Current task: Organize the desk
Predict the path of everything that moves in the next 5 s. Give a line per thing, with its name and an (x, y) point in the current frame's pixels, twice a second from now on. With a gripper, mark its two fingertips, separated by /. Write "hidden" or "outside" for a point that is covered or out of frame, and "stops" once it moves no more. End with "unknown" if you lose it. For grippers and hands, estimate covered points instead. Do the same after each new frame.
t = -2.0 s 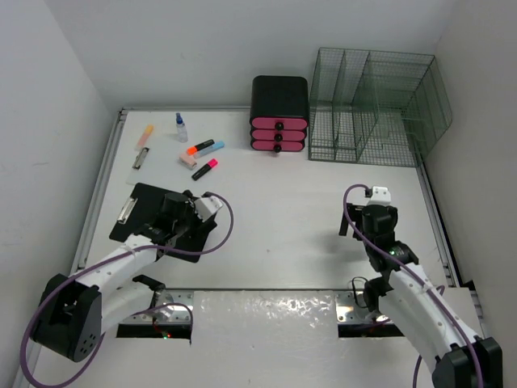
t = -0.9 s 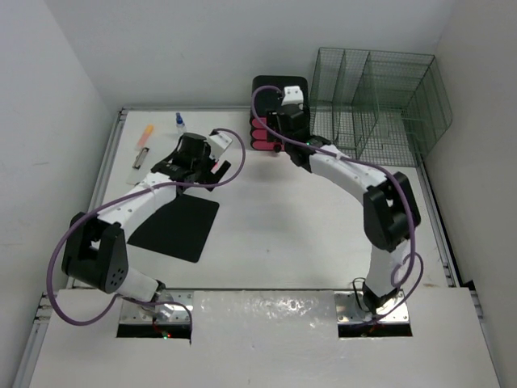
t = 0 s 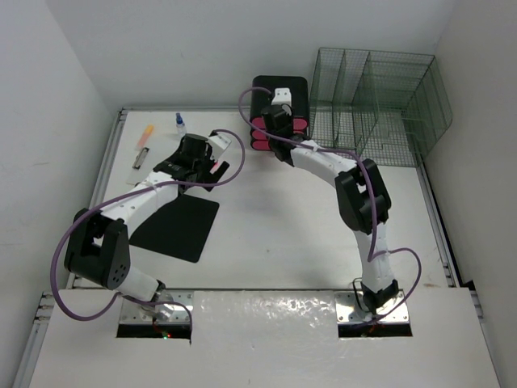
top pink drawer: (279, 124) (280, 130) (281, 137) stops
pink and black highlighter: (204, 169) (204, 169) (204, 169) (204, 169) (204, 169) (205, 170) (204, 159) hidden (275, 153) stops
robot's left gripper: (189, 163)/(211, 179) (189, 163)/(211, 180) (188, 166)/(210, 182) (195, 159)/(209, 170) (209, 158)/(216, 166) (211, 169)/(213, 171) (210, 159)/(214, 162) (270, 122)/(273, 127) (282, 142)/(284, 147) (280, 124)/(287, 141) (213, 93)/(225, 106)
robot's right gripper: (276, 124)/(285, 124) (278, 133)/(285, 133) (280, 154)/(286, 153) (270, 163)/(291, 158) (280, 168)/(302, 161) (283, 168)/(306, 161) (286, 166)/(311, 159) (329, 162)/(355, 165) (332, 170)/(358, 173) stops

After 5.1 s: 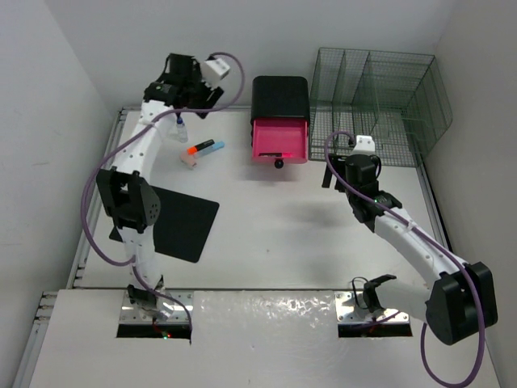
light blue highlighter: (209, 150) (209, 150) (209, 150) (209, 151) (206, 133) hidden (276, 149) stops
robot's left gripper: (201, 98)/(213, 109) (209, 147)/(218, 155) (210, 147)/(219, 155) (211, 152)/(215, 154) (211, 142)/(214, 143) (268, 111)/(271, 115) (277, 141)/(279, 146) (278, 130)/(282, 139) (223, 93)/(236, 106) (202, 133)/(214, 142) (204, 141)/(215, 147)
robot's right gripper: (328, 172)/(354, 174) (328, 173)/(354, 175) (328, 174)/(354, 176) (328, 175)/(354, 176) (328, 175)/(354, 176) (328, 175)/(354, 177) (332, 178)/(359, 180) (332, 179)/(359, 181) stops

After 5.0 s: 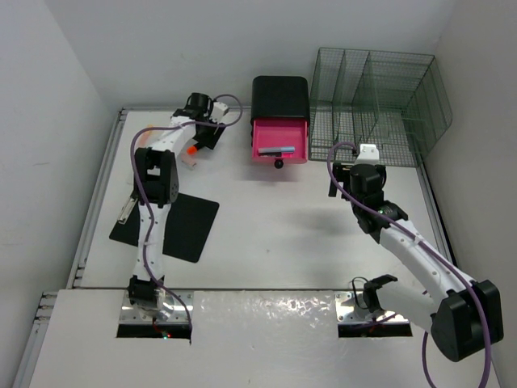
orange and black highlighter: (199, 145) (199, 145) (203, 149) (238, 140) (271, 137) hidden (275, 143) stops
robot's left gripper: (204, 141)/(215, 147) (201, 141)/(210, 146) (207, 145)/(211, 146) (213, 119)/(217, 121) (290, 138)/(293, 142) (281, 129)/(286, 138) (271, 113)/(282, 130) (105, 86)/(137, 92) (132, 146)/(152, 145) (138, 139)/(159, 139) (144, 138)/(154, 138)

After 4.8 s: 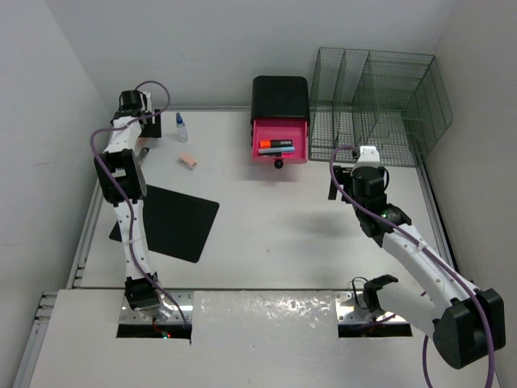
pastel orange highlighter: (145, 137) (146, 133) (147, 134) (133, 102) hidden hidden hidden (275, 137) stops
robot's left gripper: (139, 137)/(157, 137) (146, 138)/(148, 138) (147, 137)/(149, 137) (134, 98)/(137, 98) (268, 108)/(270, 110) (275, 134)/(276, 136) (273, 124)/(278, 134) (277, 120)/(283, 131) (200, 127)/(211, 134) (177, 143)/(188, 149) (181, 143)/(191, 149)
robot's right gripper: (334, 183)/(361, 183) (335, 184)/(362, 184) (335, 183)/(363, 184) (334, 183)/(361, 184) (333, 183)/(360, 184) (338, 183)/(365, 183) (338, 183)/(366, 184) (320, 184)/(339, 186) (280, 186)/(298, 184) (271, 166)/(286, 165) (277, 160)/(284, 159)

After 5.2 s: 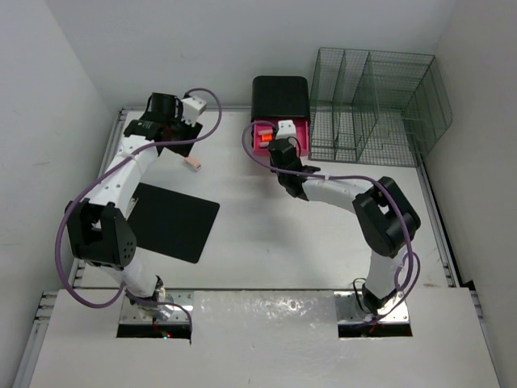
top pink drawer: (280, 137) (281, 129) (282, 124) stops
middle pink drawer: hidden hidden (280, 135) (280, 135) (280, 135) (280, 135) (280, 135) (282, 143) (284, 148) stops
robot's left gripper: (181, 144)/(192, 150) (183, 149)/(193, 155) (184, 150)/(193, 156) (184, 151)/(194, 157) (186, 153)/(195, 159) (186, 153)/(196, 159) (187, 154)/(196, 160) (186, 153)/(195, 159) (175, 139)/(193, 149) (173, 124)/(191, 128) (178, 126)/(193, 129)
robot's right gripper: (277, 156)/(284, 155) (278, 132)/(284, 132) (277, 126)/(284, 125) (269, 130)/(289, 129) (270, 133)/(289, 133) (274, 133)/(287, 133) (279, 134)/(285, 134) (284, 157)/(289, 158) (276, 164)/(298, 164) (285, 172)/(307, 172) (289, 168)/(312, 167)

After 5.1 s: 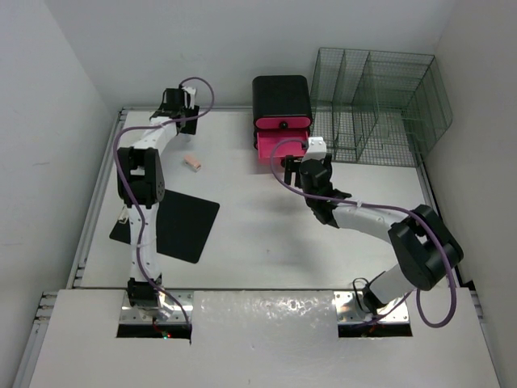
clear spray bottle with blue cap: (183, 129) (186, 132) hidden hidden hidden hidden (290, 152) (288, 153) (288, 152) (288, 149) hidden
robot's left gripper: (181, 128)/(192, 130) (187, 131)/(193, 132) (258, 111)/(263, 117) (275, 143)/(278, 149) (278, 137)/(281, 143) (281, 132)/(288, 148) (284, 129)/(292, 145) (239, 97)/(254, 112) (187, 144)/(203, 152) (181, 139)/(198, 147) (181, 140)/(198, 147)
robot's right gripper: (289, 167)/(312, 166) (293, 165)/(318, 164) (318, 160)/(345, 163) (351, 167)/(379, 177) (353, 169)/(381, 179) (351, 169)/(379, 178) (334, 167)/(363, 171) (294, 168)/(309, 166) (279, 166)/(295, 164) (283, 161)/(289, 161) (279, 146)/(285, 145)

